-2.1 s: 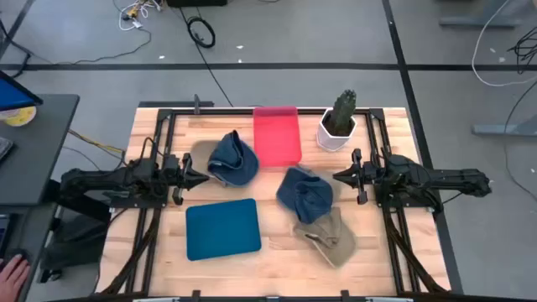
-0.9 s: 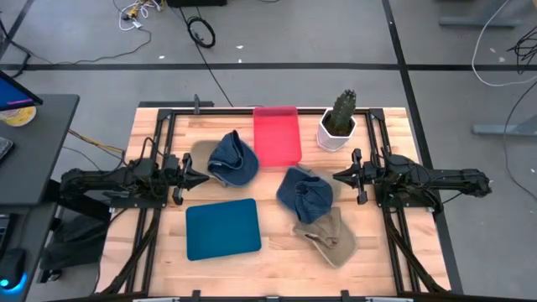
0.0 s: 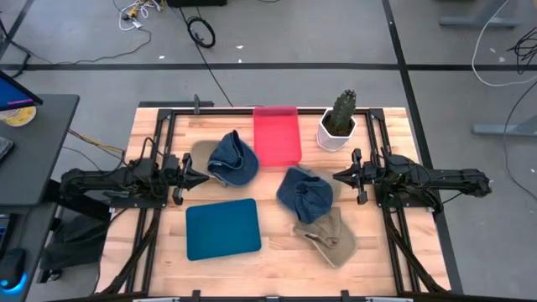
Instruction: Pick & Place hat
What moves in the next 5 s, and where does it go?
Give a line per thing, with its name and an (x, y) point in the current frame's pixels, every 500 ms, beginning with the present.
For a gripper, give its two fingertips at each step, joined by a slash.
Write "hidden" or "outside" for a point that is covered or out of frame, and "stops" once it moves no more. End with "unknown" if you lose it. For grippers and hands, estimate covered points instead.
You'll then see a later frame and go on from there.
robot's left gripper: (209, 178)/(209, 179) (209, 178)/(209, 178) (209, 177)/(209, 178) (210, 176)/(210, 176) (210, 176)/(210, 177) (211, 173)/(211, 173) (208, 153)/(208, 154) (213, 142)/(213, 143) (204, 130)/(204, 130) (203, 125)/(203, 126) (197, 112)/(201, 121)
robot's right gripper: (333, 178)/(333, 176) (333, 178)/(333, 176) (333, 178)/(333, 176) (333, 178)/(333, 176) (333, 178)/(333, 176) (342, 168)/(342, 166) (352, 150)/(352, 148) (357, 139)/(357, 139) (347, 125)/(347, 124) (329, 125)/(328, 120) (325, 118)/(326, 106)

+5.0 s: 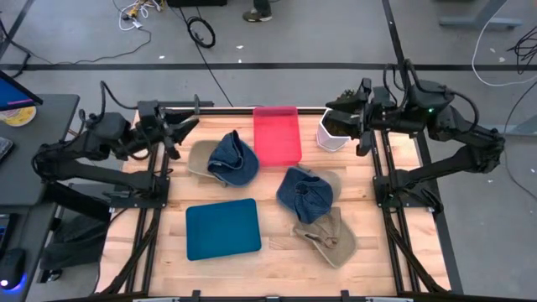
robot's left gripper: (197, 112)/(201, 121) (191, 101)/(200, 112) (207, 120)/(216, 127) (206, 135)/(220, 138) (209, 134)/(223, 140) (217, 134)/(227, 143) (222, 141)/(229, 150) (224, 143)/(228, 149) (223, 145)/(223, 146) (217, 133)/(218, 135) (225, 129)/(225, 131)
robot's right gripper: (325, 118)/(326, 106) (324, 125)/(325, 114) (324, 130)/(325, 119) (314, 136)/(315, 124) (302, 140)/(304, 130) (292, 137)/(295, 130) (284, 135)/(288, 128) stops

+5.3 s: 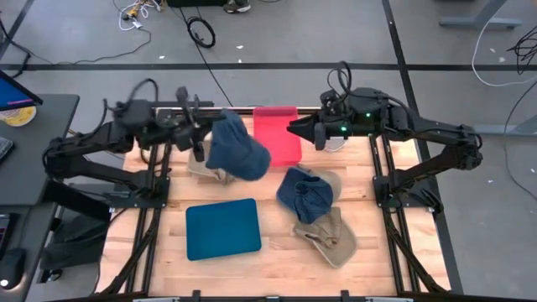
blue denim cap: (237, 148) (228, 133) (223, 121) (220, 115) (222, 115) (226, 115) (235, 108) (244, 100) (249, 99) (271, 90) (288, 90)
robot's left gripper: (227, 117)/(227, 119) (212, 98)/(213, 100) (215, 93)/(216, 94) (210, 86)/(211, 88) (212, 88)/(213, 89) (215, 87)/(216, 89) (209, 74)/(217, 85) (205, 65)/(217, 79) (212, 65)/(225, 81) (210, 67)/(224, 82) (196, 60)/(210, 71)
robot's right gripper: (288, 129)/(290, 124) (290, 139)/(292, 137) (266, 140)/(270, 139) (249, 136)/(249, 137) (251, 128)/(248, 129) (250, 131)/(249, 131) (255, 129)/(254, 129) (275, 117)/(275, 117) (274, 121)/(273, 121) (293, 118)/(293, 118) (327, 98)/(327, 98)

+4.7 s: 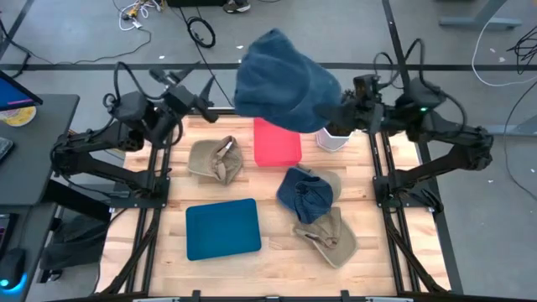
blue denim cap: (284, 84) (291, 94) (282, 108) (281, 107) (274, 101) (267, 102) (266, 104) (266, 111) (276, 118) (280, 121) (276, 122)
robot's left gripper: (201, 61)/(215, 74) (195, 59)/(210, 70) (200, 65)/(214, 77) (236, 111)/(242, 128) (268, 131)/(272, 145) (272, 118)/(276, 130) (270, 114)/(275, 123) (271, 117)/(272, 117) (270, 106)/(270, 107) (271, 105)/(272, 106) (262, 104)/(262, 104)
robot's right gripper: (313, 109)/(312, 109) (310, 114)/(310, 114) (292, 128)/(292, 128) (287, 122)/(287, 122) (281, 114)/(281, 114) (278, 116)/(278, 116) (278, 115)/(278, 116) (278, 116)/(279, 118) (311, 107)/(307, 109) (334, 103)/(329, 103) (326, 111)/(325, 109)

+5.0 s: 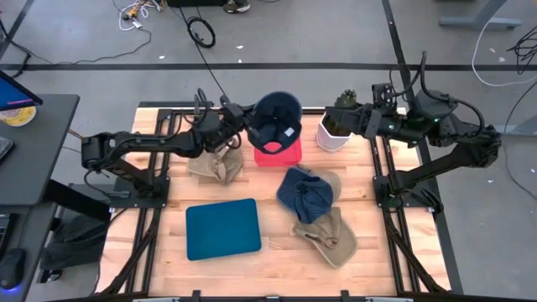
blue denim cap: (276, 122) (277, 124) (276, 122) (279, 124) (279, 126) (276, 125) (276, 125) (277, 129) stops
robot's left gripper: (262, 104)/(262, 104) (266, 105)/(266, 105) (265, 103)/(265, 103) (268, 105)/(268, 105) (268, 107)/(268, 107) (267, 110)/(267, 110) (267, 109)/(268, 110) (268, 114)/(268, 114) (272, 130)/(273, 131) (274, 140)/(274, 141) (271, 139)/(272, 147)
robot's right gripper: (326, 111)/(325, 109) (317, 116)/(318, 113) (316, 118)/(317, 115) (313, 127)/(321, 126) (304, 141)/(313, 138) stops

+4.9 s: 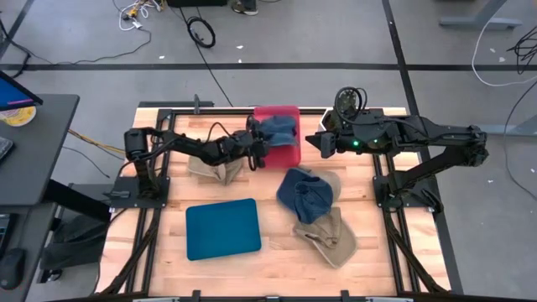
blue denim cap: (276, 132) (274, 137) (273, 143) stops
blue denim cap: (305, 195) (306, 199) (306, 200) (306, 200) (306, 200) (306, 200) (306, 200) (306, 200) (305, 200) (307, 187) (308, 159)
robot's left gripper: (273, 139)/(273, 145) (272, 134)/(274, 148) (273, 146)/(274, 161) (269, 133)/(273, 147) (253, 129)/(252, 141) (252, 129)/(251, 139) (254, 141)/(251, 150) stops
robot's right gripper: (306, 138)/(315, 135) (306, 138)/(315, 135) (307, 137)/(316, 134) (307, 139)/(317, 135) (324, 164)/(333, 157) (339, 195)/(347, 183) (333, 205)/(341, 195) (325, 211)/(332, 205) (323, 211)/(323, 211) (320, 187)/(320, 187) (318, 152)/(318, 152)

